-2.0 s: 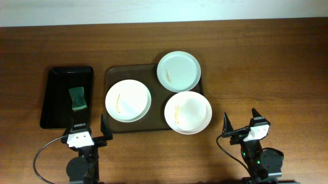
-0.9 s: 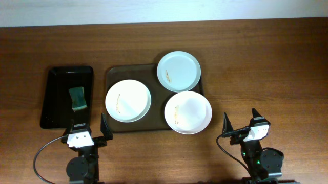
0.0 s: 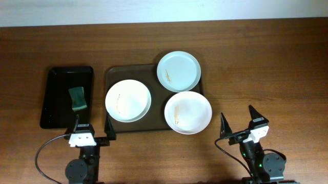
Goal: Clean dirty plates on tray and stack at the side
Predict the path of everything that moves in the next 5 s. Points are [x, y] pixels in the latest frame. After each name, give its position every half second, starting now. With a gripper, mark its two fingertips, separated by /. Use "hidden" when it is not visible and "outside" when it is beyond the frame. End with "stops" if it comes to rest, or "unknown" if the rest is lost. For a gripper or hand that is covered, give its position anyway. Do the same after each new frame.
green and yellow sponge: [78, 99] hidden hidden [78, 99] [78, 99] [78, 99] [78, 99] [78, 99] [83, 95] [94, 92] [109, 90]
robot's left gripper: [78, 116]/[106, 114] [81, 89]/[110, 90] [91, 81]/[117, 80] [69, 96]/[92, 85] [63, 94]/[87, 84] [64, 95]/[87, 84] [65, 95]/[81, 89] [78, 98]/[78, 98] [85, 90]/[85, 90] [103, 82]/[103, 82] [124, 98]/[124, 98]
robot's right gripper: [222, 113]/[249, 106] [225, 102]/[253, 95] [214, 83]/[237, 81] [157, 79]/[179, 79] [144, 93]/[152, 92] [149, 95]/[150, 95] stops

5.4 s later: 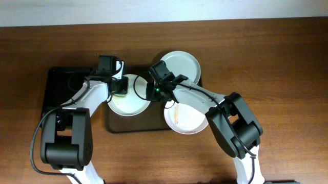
cream white plate: [129, 95] [129, 96] [128, 98] [126, 97] [125, 98] [130, 99] [141, 88] [148, 80] [152, 77] [178, 76] [237, 80]
green and yellow sponge: [120, 88] [125, 89] [123, 97] [121, 89] [121, 93] [110, 72] [107, 67] stops
robot's left gripper: [121, 85]/[121, 85] [114, 96]/[114, 96] [132, 99]/[132, 99] [122, 96]/[122, 96] [114, 100]/[114, 100] [111, 61]/[111, 61] [106, 66]/[106, 66] stops
robot's right gripper: [150, 96]/[150, 96] [150, 96]/[150, 96] [150, 96]/[150, 96] [146, 96]/[147, 96] [146, 97]/[146, 97] [148, 98]/[148, 98] [168, 89]/[168, 89] [162, 79]/[162, 79] [165, 83]/[165, 83] [192, 70]/[193, 70] [260, 86]/[260, 86]

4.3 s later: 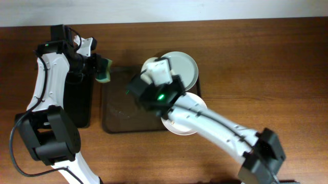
cream white plate: [158, 75] [217, 79] [238, 81] [240, 83] [242, 85] stops
pale pink plate: [184, 113] [184, 113] [184, 113] [184, 113] [184, 113] [161, 111] [136, 109] [134, 109] [133, 107] [132, 103] [134, 98]
green and yellow sponge: [104, 71] [105, 69] [106, 69] [108, 68] [110, 68] [109, 68] [109, 67] [111, 68] [119, 81] [124, 99] [119, 104]
robot's left gripper: [104, 69]/[104, 69] [105, 68]/[105, 68] [105, 68]/[105, 68] [105, 67]/[105, 67] [110, 66]/[110, 66] [109, 66]/[109, 66] [109, 66]/[109, 66] [109, 66]/[109, 66] [114, 78]/[114, 78] [123, 107]/[123, 107] [125, 97]/[125, 97]
robot's right gripper: [176, 78]/[176, 78] [257, 76]/[257, 76] [264, 91]/[264, 91] [251, 89]/[268, 98] [200, 116]/[208, 118] [177, 106]/[178, 106] [158, 107]/[165, 108] [153, 108]/[160, 106] [153, 106]/[153, 106] [153, 104]/[153, 104] [156, 101]/[156, 101]

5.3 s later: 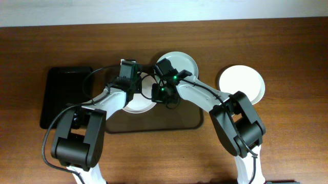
pale pink plate: [137, 93] [133, 101] [132, 103] [131, 104] [135, 104] [157, 94] [169, 83] [202, 80] [234, 76] [238, 81] [238, 82]
pale blue plate: [176, 72] [176, 72] [176, 72] [176, 72] [176, 72] [176, 72] [176, 72] [176, 72] [176, 72] [174, 74] [168, 81]
green and yellow sponge: hidden [132, 91] [132, 93] [130, 91] [122, 85] [119, 81] stops
robot's left gripper: [132, 82]/[132, 82] [121, 91]/[121, 91] [121, 95]/[121, 95] [125, 92]/[125, 92] [121, 84]/[121, 84] [119, 79]/[119, 79] stops
robot's right gripper: [156, 100]/[156, 100] [154, 102]/[154, 102] [153, 102]/[153, 102] [153, 103]/[153, 103] [154, 105]/[154, 105] [182, 94]/[182, 94] [184, 84]/[184, 84] [182, 81]/[182, 81] [257, 77]/[257, 77] [251, 87]/[266, 97] [191, 85]/[194, 86]

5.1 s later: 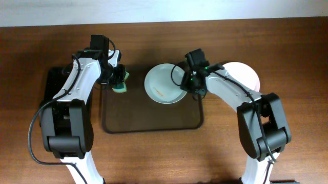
pale blue plate: [167, 83] [157, 94] [152, 93] [148, 86] [145, 89] [144, 90] [145, 89] [143, 90] [143, 91] [148, 91] [163, 87]
green and yellow sponge: [120, 82] [120, 82] [121, 82] [133, 80] [130, 86] [132, 91] [138, 88] [139, 87] [131, 89] [126, 82] [123, 75]
robot's left gripper: [121, 80]/[121, 80] [121, 80]/[121, 80] [122, 80]/[122, 80] [136, 80]/[136, 80] [140, 87]/[140, 87] [148, 89]/[148, 89] [143, 92]/[143, 92] [131, 91]/[131, 91] [127, 89]/[127, 89] [127, 71]/[127, 71] [124, 73]/[124, 73]
robot's right gripper: [189, 87]/[189, 87] [168, 83]/[180, 76] [172, 90]/[172, 90] [168, 93]/[168, 93] [166, 94]/[166, 94] [166, 94]/[166, 94] [165, 94]/[165, 94] [164, 94]/[164, 95] [164, 94]/[164, 94] [165, 94]/[165, 94] [183, 86]/[183, 86]

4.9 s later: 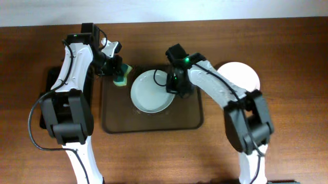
pale blue plate: [153, 91] [172, 79] [170, 70] [169, 70] [212, 74] [235, 77] [233, 79] stops
green and yellow sponge: [122, 75] [123, 74] [124, 74] [124, 74] [124, 74] [114, 75] [88, 87] [69, 100] stops
robot's left gripper: [122, 73]/[122, 73] [124, 73]/[124, 73] [124, 72]/[124, 72] [124, 72]/[124, 72] [124, 72]/[124, 72] [124, 71]/[124, 71] [71, 83]/[71, 83] [62, 83]/[80, 74] [70, 67]/[96, 60] stops
robot's right gripper: [174, 93]/[174, 93] [190, 80]/[190, 80] [184, 71]/[184, 71] [184, 71]/[184, 71] [237, 76]/[237, 76] [245, 89]/[256, 96] [219, 81]/[233, 86] [225, 77]/[240, 82] [252, 95]/[284, 102] [237, 107]/[263, 108] [233, 110]/[258, 112]

